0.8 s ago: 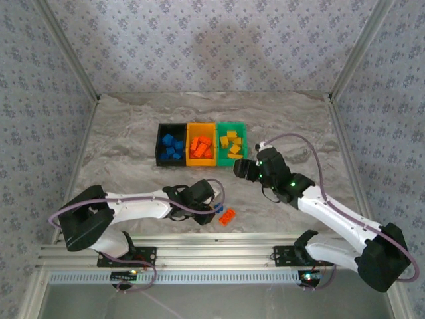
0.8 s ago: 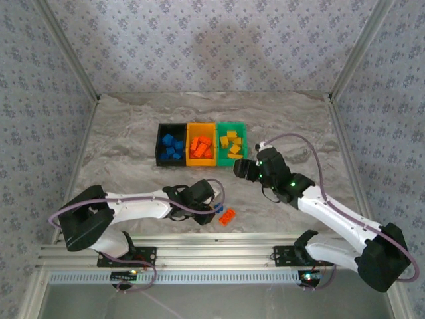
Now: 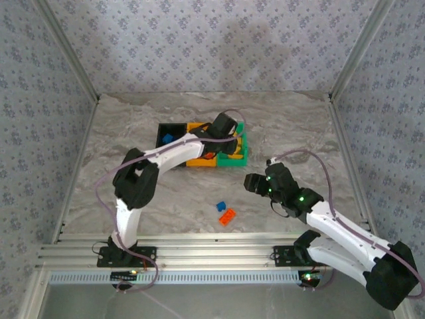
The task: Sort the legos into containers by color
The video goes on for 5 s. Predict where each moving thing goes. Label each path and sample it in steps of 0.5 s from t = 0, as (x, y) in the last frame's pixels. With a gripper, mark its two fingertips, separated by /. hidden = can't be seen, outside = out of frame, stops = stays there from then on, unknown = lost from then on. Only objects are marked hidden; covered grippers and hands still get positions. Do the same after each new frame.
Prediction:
small blue lego brick: (221, 207) (221, 207) (221, 207) hidden hidden hidden (171, 154) stops
orange lego brick: (227, 217) (227, 217) (227, 217) (227, 217) (227, 217) (227, 217) (227, 217) (227, 217) hidden hidden (214, 173)
robot's left gripper: (226, 144)/(233, 145) (225, 134)/(243, 137) (189, 162)/(212, 165) (157, 192)/(180, 189) (151, 196)/(173, 190) (150, 200)/(171, 194) (159, 200)/(181, 197) (207, 202)/(226, 214) (224, 208)/(236, 220) (225, 213)/(230, 218) (208, 167)/(215, 170)
robot's right gripper: (248, 179)/(263, 182) (242, 189)/(258, 190) (218, 202)/(234, 197) (216, 205)/(225, 201) (190, 172)/(197, 170) (167, 137)/(175, 135) (180, 136)/(196, 134) (231, 158)/(248, 159) (248, 165)/(265, 168) (253, 164)/(269, 168) (255, 164)/(271, 168)

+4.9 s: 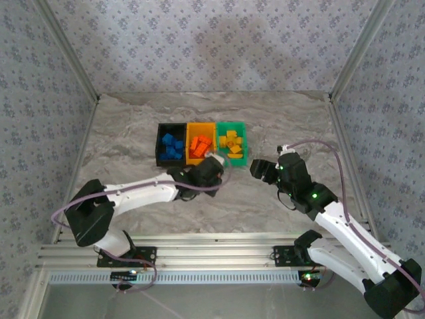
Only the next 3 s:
orange lego brick: (216, 177) (206, 161) (200, 151) stops
robot's left gripper: (210, 179)/(217, 182) (203, 130)/(213, 131) (183, 124)/(208, 127) (118, 148)/(144, 144) (113, 155)/(137, 151) stops
robot's right gripper: (254, 163)/(271, 167) (256, 164)/(272, 169) (257, 161)/(279, 168) (263, 157)/(287, 163) (272, 158)/(297, 163) (290, 154)/(314, 159) (286, 153)/(309, 156)

